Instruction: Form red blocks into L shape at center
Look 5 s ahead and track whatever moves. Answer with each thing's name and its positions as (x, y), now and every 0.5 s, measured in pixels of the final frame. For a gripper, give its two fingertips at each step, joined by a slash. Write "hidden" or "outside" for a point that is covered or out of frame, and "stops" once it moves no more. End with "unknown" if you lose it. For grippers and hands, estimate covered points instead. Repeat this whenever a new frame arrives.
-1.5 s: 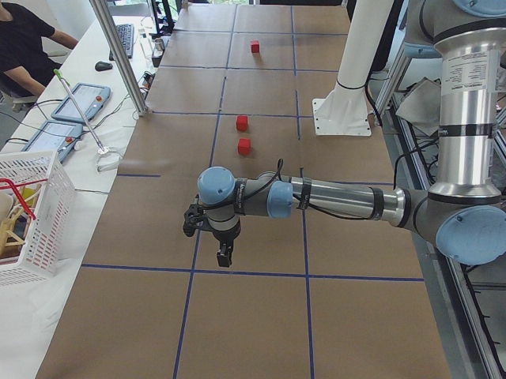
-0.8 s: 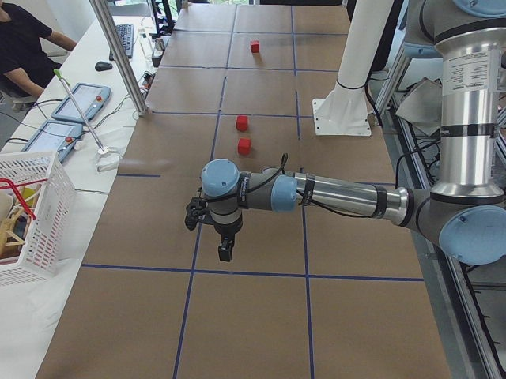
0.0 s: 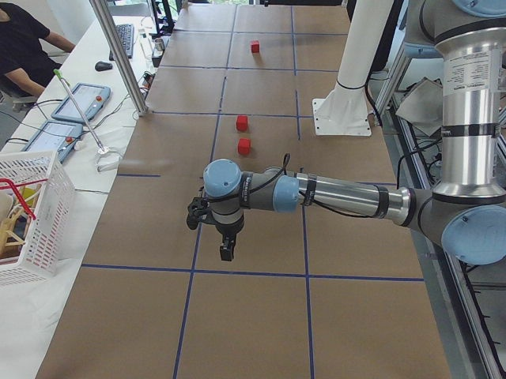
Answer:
red cube: (255, 47) (255, 47) (255, 47) (255, 47) (254, 47) (253, 47) (252, 47) (257, 60) (262, 78) (266, 90) (270, 102)
robot's right gripper: (268, 9)/(266, 3) (264, 24)/(263, 18) (260, 36)/(260, 29) (261, 44)/(258, 37) (261, 47)/(258, 40) (259, 50)/(256, 43) (256, 51)/(254, 47) (258, 61)/(256, 57) (265, 87)/(264, 82) (270, 108)/(271, 102) (272, 115)/(273, 109)

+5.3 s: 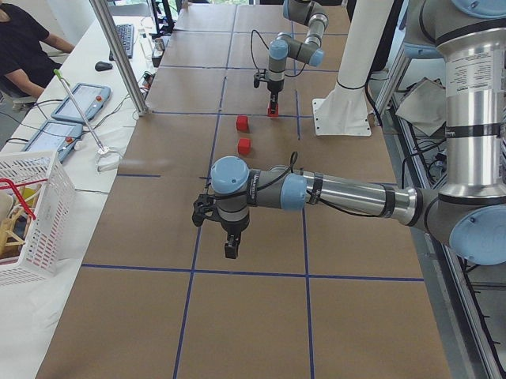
robot's left gripper: (234, 254)/(240, 228) (234, 254)/(241, 228) (235, 255)/(241, 228) (235, 255)/(241, 228) (235, 255)/(241, 228) (235, 254)/(241, 227) (234, 233)/(241, 208) (236, 192)/(243, 170) (243, 147)/(248, 129) (256, 125)/(259, 110) (253, 123)/(256, 110)
robot's right gripper: (272, 115)/(273, 109) (272, 116)/(273, 110) (273, 116)/(274, 110) (273, 117)/(274, 110) (273, 117)/(274, 106) (271, 105)/(272, 96) (263, 72)/(266, 65) (253, 45)/(255, 39) (252, 34)/(253, 28) stops

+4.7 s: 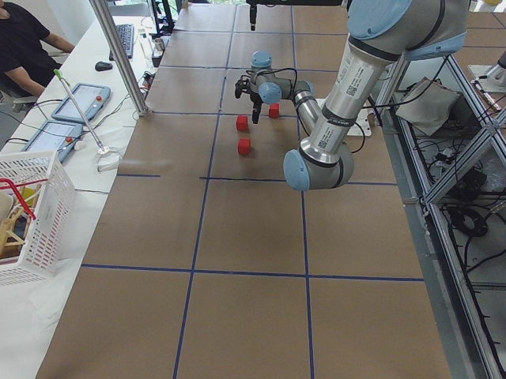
red cube: (242, 123) (242, 123) (242, 123) (242, 123) (241, 120) (240, 116) (243, 113) (252, 111) (261, 108) stops
robot's left gripper: (256, 123)/(259, 109) (252, 124)/(253, 111) (247, 127)/(248, 115) (245, 128)/(246, 116) (243, 128)/(244, 118) (239, 124)/(240, 117) (245, 116)/(245, 109) (256, 111)/(256, 104) (262, 112)/(262, 105) stops

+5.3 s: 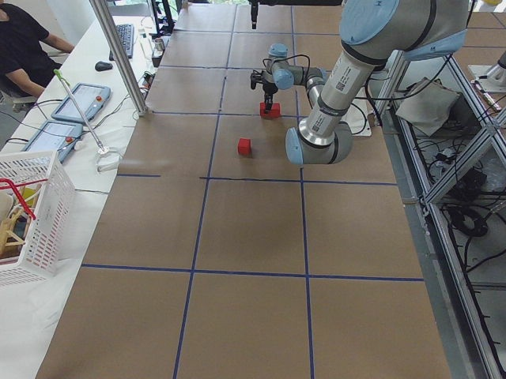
red cube: (244, 146) (244, 146) (244, 146) (244, 146) (244, 146) (244, 146) (244, 146) (244, 146) (244, 146) (249, 138) (253, 130)
robot's left gripper: (266, 113)/(266, 106) (267, 115)/(267, 107) (269, 111)/(269, 99) (260, 110)/(261, 97) (240, 129)/(243, 116) (239, 147)/(242, 133) (240, 152)/(243, 138) (241, 151)/(245, 137) (242, 151)/(246, 139) (243, 149)/(245, 140) (248, 137)/(249, 128)

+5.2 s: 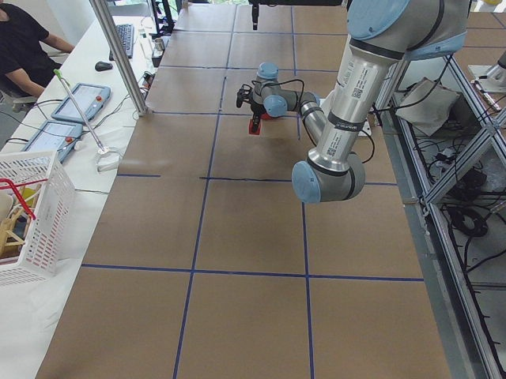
red cube: (255, 127) (267, 118) stops
robot's left gripper: (254, 132)/(255, 124) (268, 123)/(265, 115) (269, 120)/(260, 115) (267, 121)/(257, 118) (266, 121)/(256, 119) (270, 121)/(260, 119) (270, 120)/(260, 118) (270, 119)/(259, 117) (270, 119)/(259, 117) (270, 118)/(260, 117) (274, 117)/(258, 114)

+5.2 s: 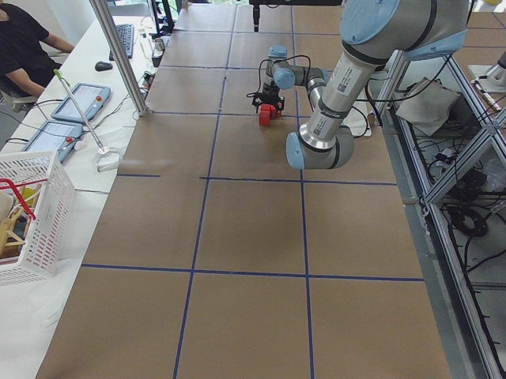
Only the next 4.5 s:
robot's left gripper: (275, 116)/(258, 113) (272, 111)/(255, 106) (269, 115)/(253, 106) (266, 135)/(256, 122) (244, 155)/(243, 140) (215, 171)/(222, 154) (202, 205)/(213, 185) (205, 213)/(215, 191) (205, 222)/(214, 199) (205, 224)/(214, 200)
robot's right gripper: (257, 34)/(258, 28) (257, 34)/(258, 28) (258, 33)/(259, 26) (258, 29)/(259, 22) (254, 25)/(255, 19) (253, 24)/(253, 17) (250, 16)/(251, 9) (253, 14)/(255, 7) (260, 9)/(260, 3) (261, 6)/outside

